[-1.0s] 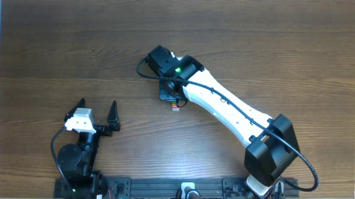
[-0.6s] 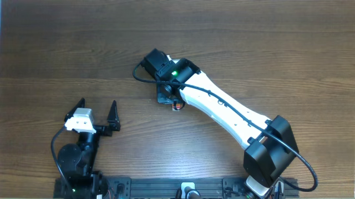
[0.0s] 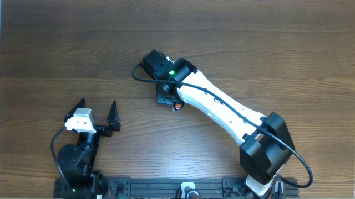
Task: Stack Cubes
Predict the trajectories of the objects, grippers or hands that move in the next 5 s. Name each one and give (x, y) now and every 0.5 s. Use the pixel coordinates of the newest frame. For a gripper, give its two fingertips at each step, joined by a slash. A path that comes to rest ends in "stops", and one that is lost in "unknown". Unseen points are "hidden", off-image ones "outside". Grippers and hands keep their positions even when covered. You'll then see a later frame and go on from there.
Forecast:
robot's right gripper: (171, 98)/(176, 97) (172, 98)/(177, 98) (172, 98)/(177, 97) (171, 98)/(179, 97) (166, 98)/(183, 97) (161, 86)/(188, 83) (243, 39)/(277, 42) (255, 89)/(289, 89) (244, 100)/(275, 99) stops

